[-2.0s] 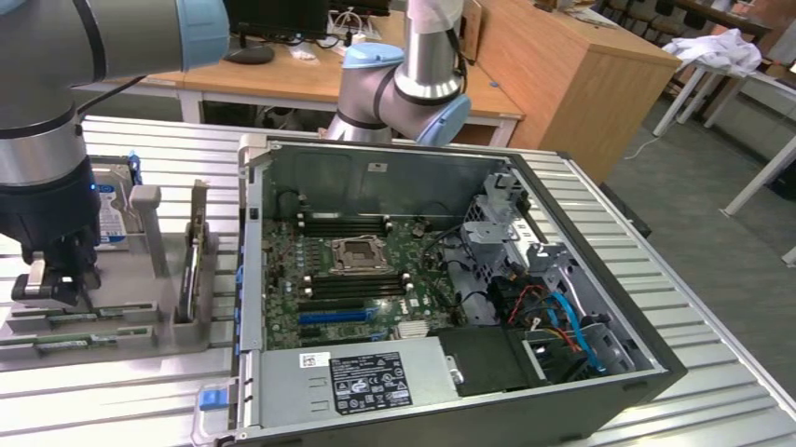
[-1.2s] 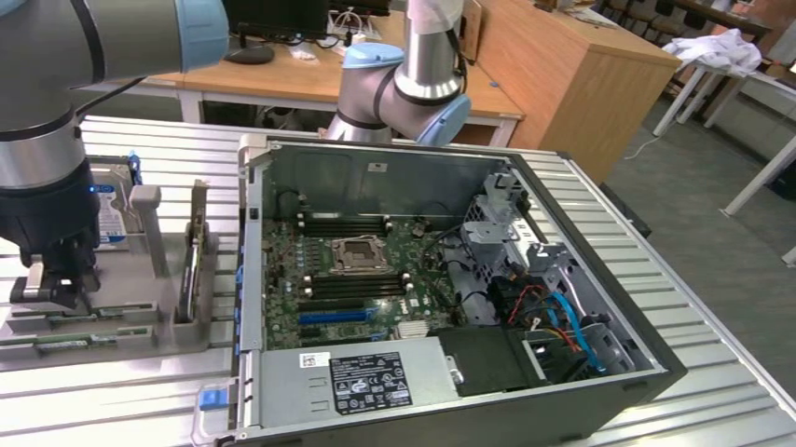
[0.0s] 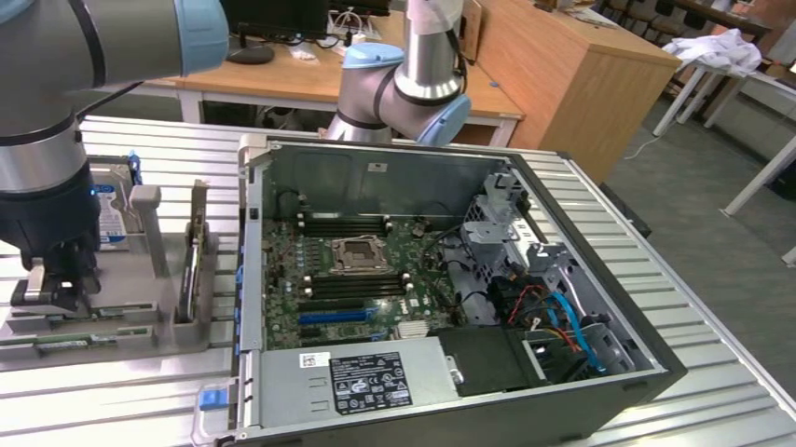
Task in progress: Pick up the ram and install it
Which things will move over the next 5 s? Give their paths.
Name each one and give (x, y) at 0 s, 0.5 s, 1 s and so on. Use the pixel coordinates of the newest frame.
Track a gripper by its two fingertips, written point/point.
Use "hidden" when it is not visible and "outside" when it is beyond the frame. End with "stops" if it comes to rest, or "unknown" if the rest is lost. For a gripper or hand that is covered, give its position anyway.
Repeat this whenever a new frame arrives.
gripper: (88, 293)/(80, 314) (89, 296)/(81, 317) (90, 298)/(82, 319) (90, 298)/(82, 320) (89, 300)/(82, 321) (89, 302)/(81, 323) (89, 302)/(81, 324) (89, 303)/(82, 325) (90, 306)/(83, 327) stops

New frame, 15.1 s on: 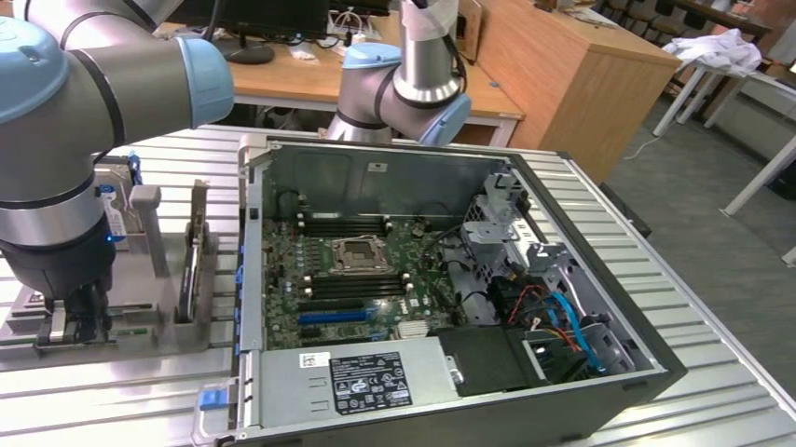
green RAM stick: (73, 340) (73, 340) (73, 340) (73, 340) (73, 340) (73, 340) (73, 339) (71, 336) (69, 332) (67, 328) (65, 322)
gripper: (99, 330)/(96, 340) (99, 331)/(96, 339) (99, 331)/(96, 339) (99, 331)/(96, 339) (98, 334)/(97, 336) (98, 334)/(97, 336) (98, 334)/(97, 336) (96, 329)/(95, 331) (94, 326)/(94, 327) (92, 320)/(92, 322) (89, 313)/(89, 315)

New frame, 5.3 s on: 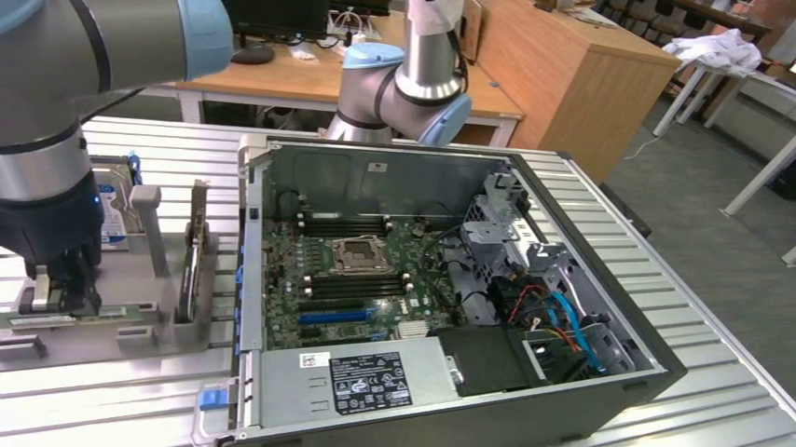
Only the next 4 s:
green RAM stick: (63, 318) (60, 309) (57, 301) (54, 292) (51, 284) (49, 277) (47, 270) (45, 263) (44, 258)
gripper: (88, 309)/(87, 311) (84, 301)/(84, 303) (80, 291)/(80, 293) (77, 283)/(76, 284) (73, 274)/(73, 275) (71, 269)/(71, 270) (70, 267)/(70, 268) (67, 257)/(66, 259) (62, 245)/(61, 247)

